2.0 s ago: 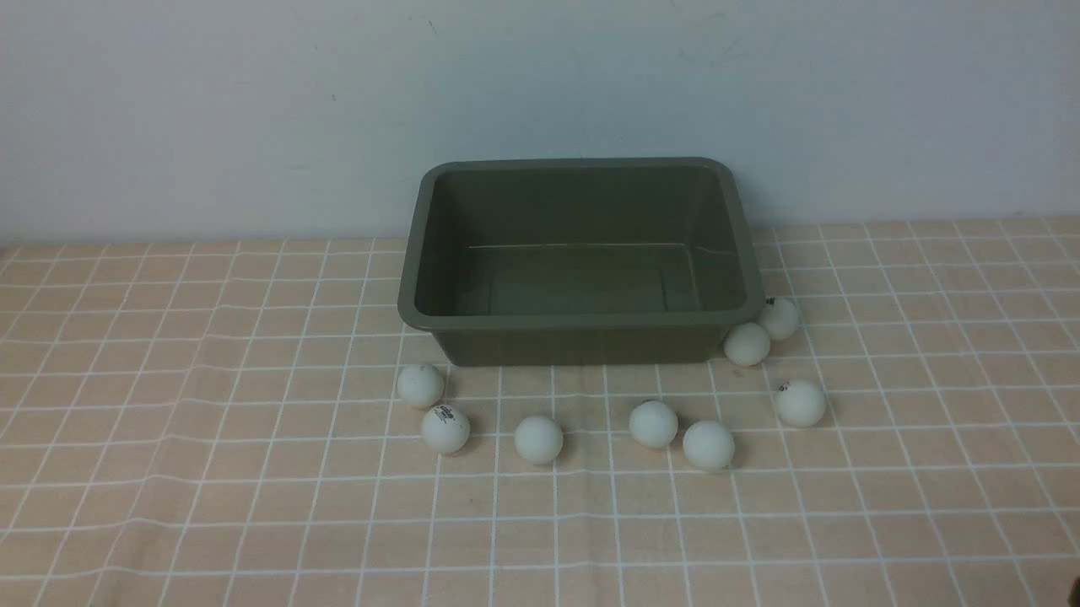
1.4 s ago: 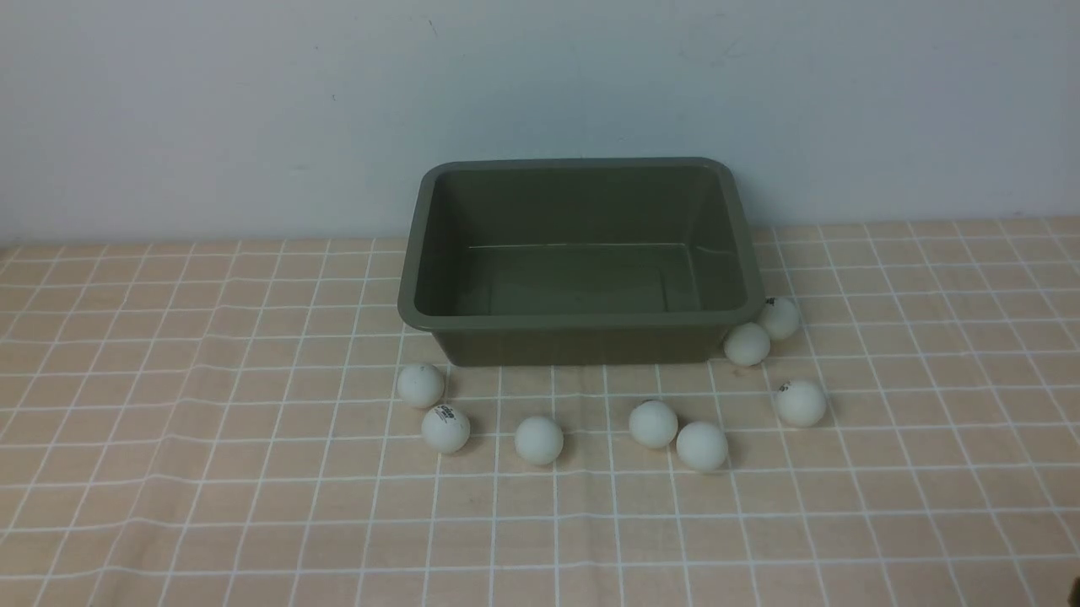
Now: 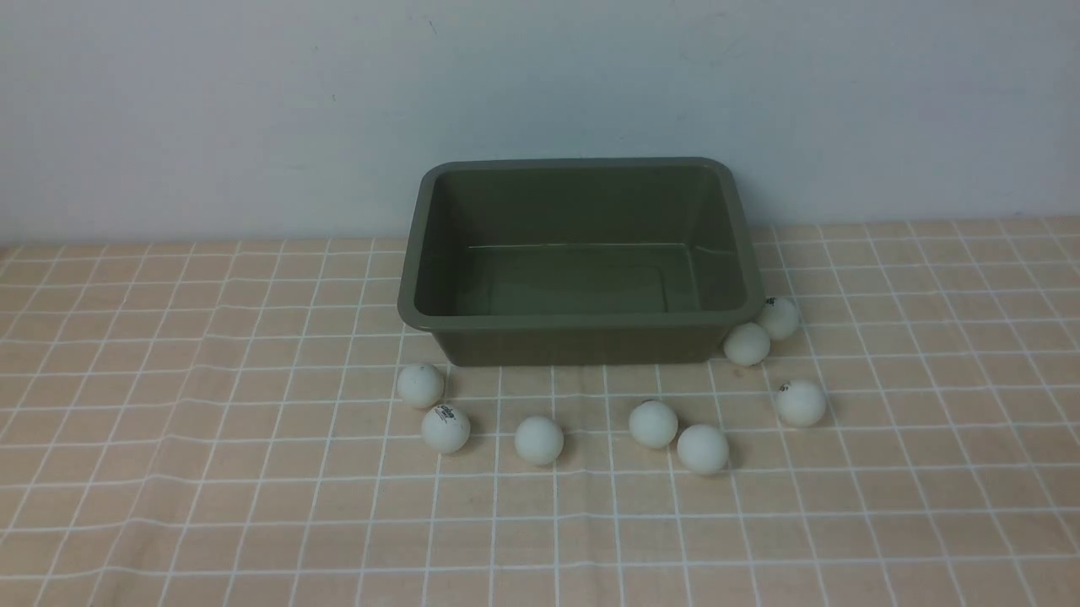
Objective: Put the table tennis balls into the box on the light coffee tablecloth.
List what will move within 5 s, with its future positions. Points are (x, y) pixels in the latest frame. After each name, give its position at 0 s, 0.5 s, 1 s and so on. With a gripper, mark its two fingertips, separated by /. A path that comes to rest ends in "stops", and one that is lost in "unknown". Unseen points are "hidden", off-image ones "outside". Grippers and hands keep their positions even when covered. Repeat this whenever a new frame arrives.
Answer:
robot's left gripper: outside outside outside (63, 595)/(115, 578) (74, 579)/(107, 553) (66, 550)/(122, 549) (91, 463)/(165, 492) (115, 437)/(185, 472) (115, 438)/(185, 473) (119, 444)/(188, 480) (124, 453)/(193, 489)
robot's right gripper: outside outside outside outside outside outside (1017, 528)/(1075, 482) (924, 412)/(972, 382) (826, 367)/(872, 345) (789, 401)/(830, 378) (782, 421)/(814, 403)

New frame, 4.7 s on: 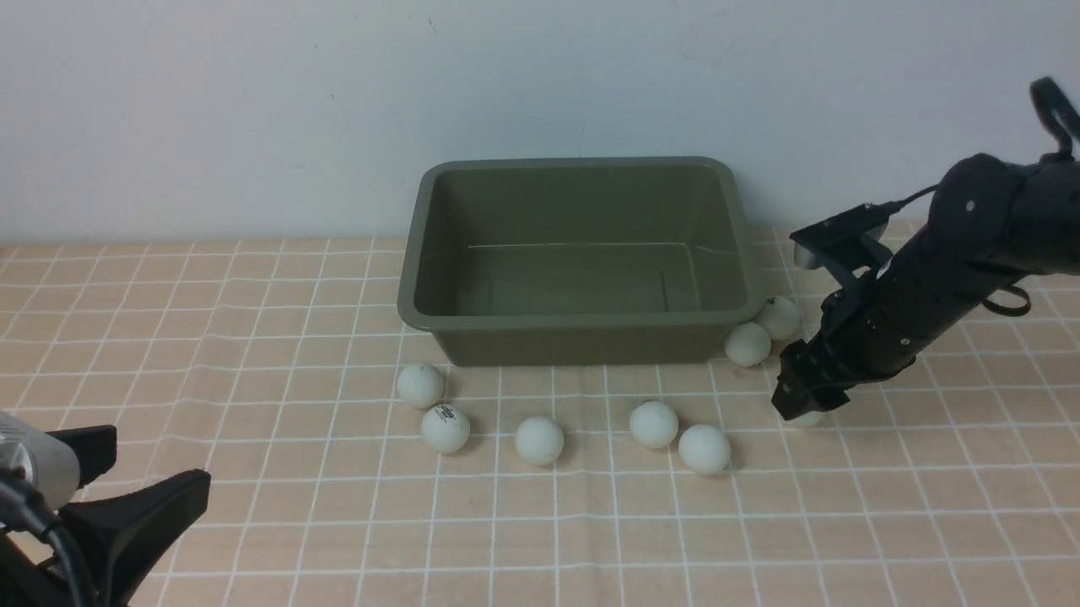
white table tennis ball: (802, 403) hidden hidden (698, 240) (660, 283) (633, 260) (593, 261) (564, 272) (545, 285) (548, 303) (552, 316)
white table tennis ball: (748, 344) (748, 344) (748, 344) (748, 344) (748, 344) (748, 344) (748, 344) (748, 344) (747, 344) (743, 348) (764, 363)
robot's left gripper: (123, 452)/(192, 488) (124, 453)/(193, 490) (135, 475)/(202, 514) (141, 487)/(206, 527) stops
robot's right gripper: (784, 409)/(825, 387) (792, 407)/(823, 389) (727, 200)/(759, 188) (678, 231)/(712, 217) (818, 185)/(857, 154) (832, 223)/(858, 191) (802, 281)/(828, 259) (782, 271)/(818, 264) (759, 297)/(799, 292) (759, 319)/(798, 315) (757, 314)/(796, 310)

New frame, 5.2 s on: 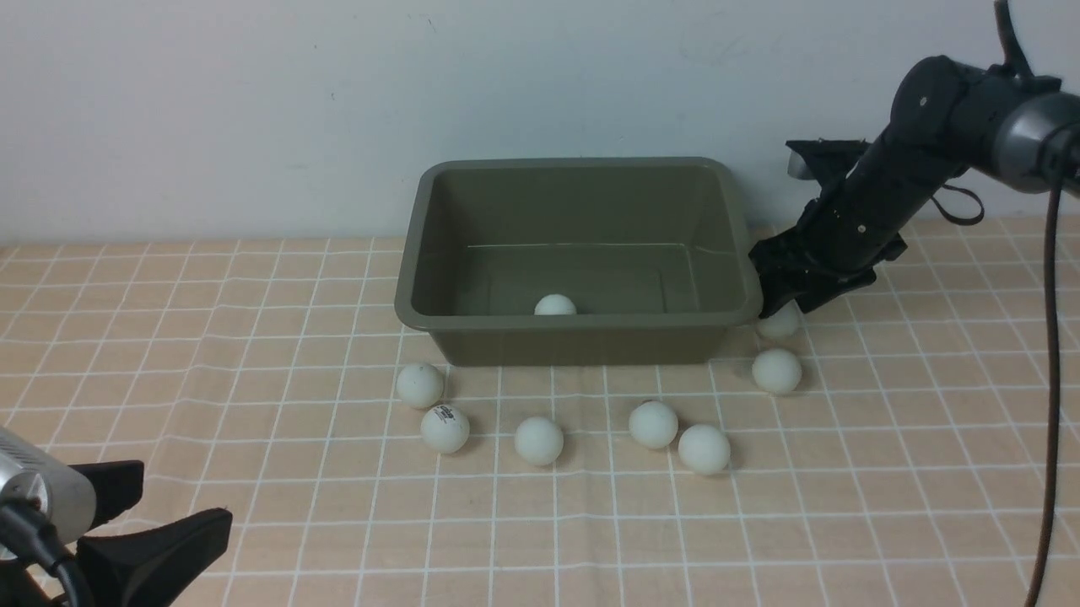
white table tennis ball: (778, 319) (778, 316) (781, 283) (786, 230) (764, 175) (682, 205) (673, 263) stops
white table tennis ball: (776, 371) (797, 377) stops
robot's left gripper: (148, 487)/(212, 527) (152, 495)/(215, 535) (152, 495)/(215, 536) (152, 496)/(215, 536) (152, 495)/(215, 536) (152, 495)/(215, 536) (151, 495)/(215, 535) (154, 493)/(217, 534) (156, 492)/(219, 533) (158, 491)/(221, 532) (167, 503)/(228, 546)
robot's right gripper: (759, 311)/(793, 307) (762, 308)/(794, 306) (755, 310)/(786, 310) (756, 307)/(785, 307) (746, 171)/(776, 172) (660, 201)/(692, 196) (764, 100)/(815, 78) outside outside (931, 183)/(977, 160) (819, 272)/(870, 245)

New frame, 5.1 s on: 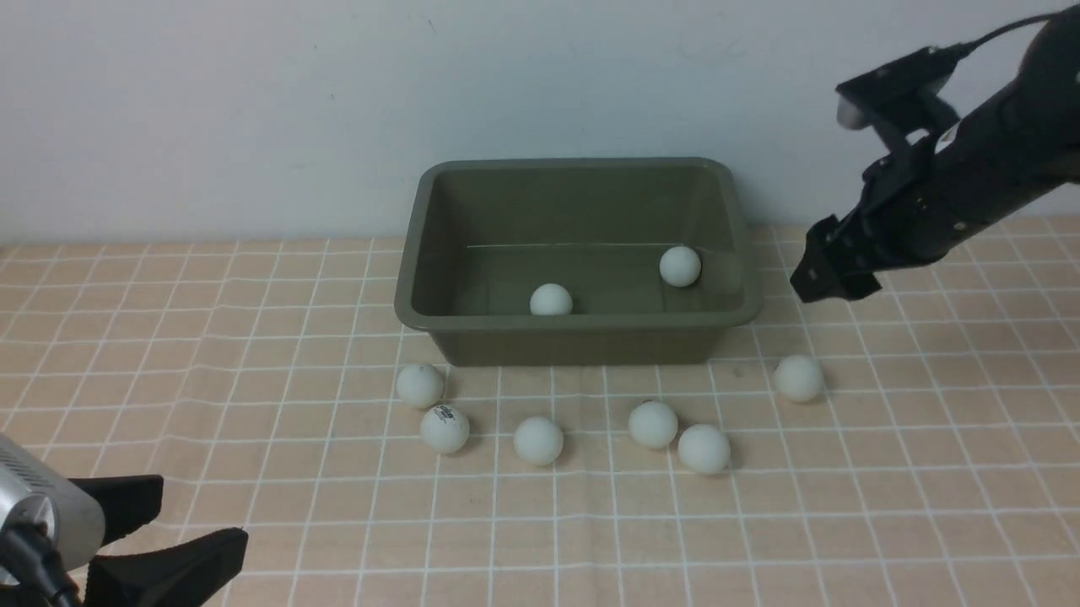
white table tennis ball: (798, 378) (798, 378) (800, 378) (802, 378) (775, 365) (727, 345) (679, 324) (682, 303) (676, 292) stops
robot's left gripper: (167, 503)/(228, 547) (167, 503)/(228, 547) (167, 502)/(228, 548) (167, 502)/(228, 548) (167, 502)/(228, 548) (167, 502)/(228, 548) (167, 502)/(228, 548) (167, 503)/(228, 548) (167, 502)/(228, 548) (170, 504)/(231, 550) (190, 522)/(248, 569)
robot's right gripper: (805, 288)/(855, 261) (791, 355)/(825, 318) (776, 376)/(810, 343) (775, 384)/(804, 358) (805, 347)/(830, 324) (710, 197)/(738, 183) (656, 223)/(685, 211) (792, 84)/(833, 53) (828, 287)/(869, 259) (719, 467)/(756, 432) (705, 460)/(743, 429)

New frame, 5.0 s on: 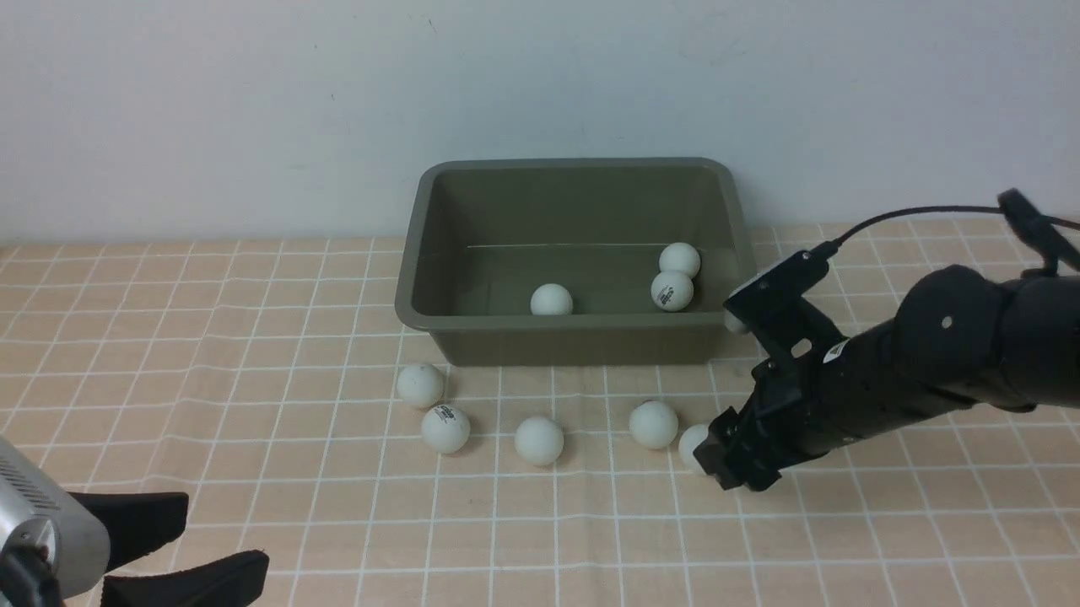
white table tennis ball: (704, 449) (704, 449) (707, 425) (756, 319) (656, 243) (680, 322) (688, 315) (688, 315) (688, 315) (688, 315) hidden
robot's left gripper: (190, 522)/(248, 569) (191, 521)/(249, 569) (191, 521)/(248, 570) (190, 521)/(248, 570) (191, 520)/(248, 571) (190, 520)/(247, 572) (189, 518)/(247, 570) (185, 506)/(243, 557) (186, 492)/(245, 541) (185, 488)/(245, 538) (183, 482)/(243, 532)
robot's right gripper: (705, 460)/(743, 429) (686, 460)/(723, 430) (687, 434)/(717, 410) (737, 339)/(769, 317) (636, 252)/(662, 237) (658, 208)/(705, 177) (778, 132)/(838, 91) (725, 405)/(787, 369) (674, 436)/(735, 412) (643, 423)/(701, 401) (625, 419)/(674, 399)

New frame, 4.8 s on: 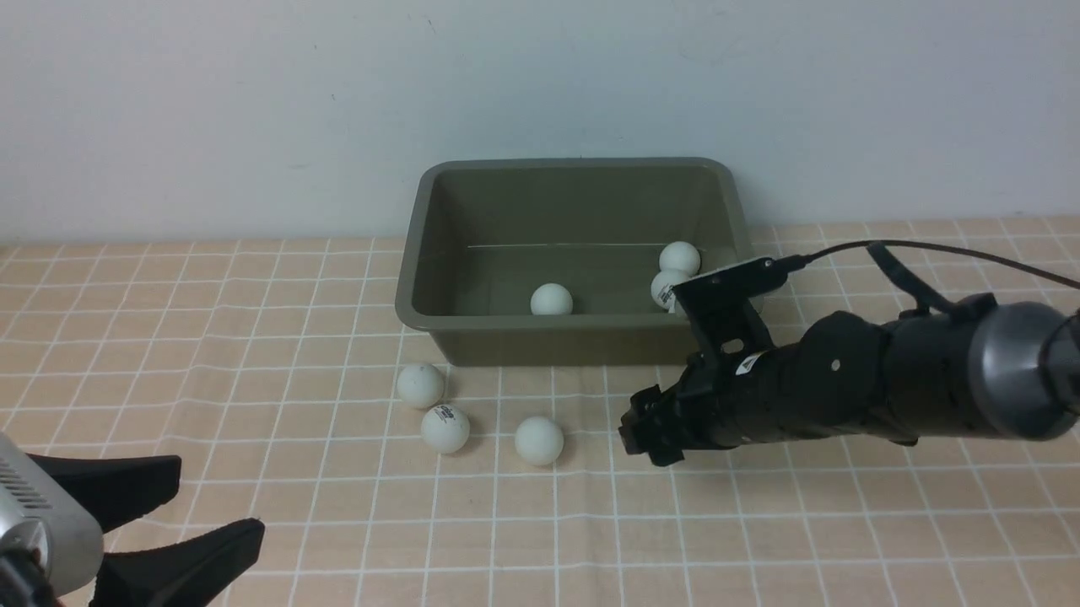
white table tennis ball: hidden hidden (645, 336) (654, 240) (615, 281) (589, 287) (593, 284) (602, 284) stops
robot's left gripper: (184, 485)/(244, 535) (181, 479)/(242, 528) (181, 478)/(242, 528) (181, 478)/(242, 528) (191, 492)/(249, 543) (228, 470)/(280, 504) (249, 357)/(303, 394) (272, 356)/(317, 378) (407, 406)/(443, 435) (485, 439)/(531, 464) (505, 416)/(551, 437)
robot's right gripper: (633, 428)/(684, 407) (623, 438)/(669, 419) (624, 379)/(662, 359) (648, 227)/(685, 211) (603, 220)/(650, 193) outside outside (886, 2)/outside stops

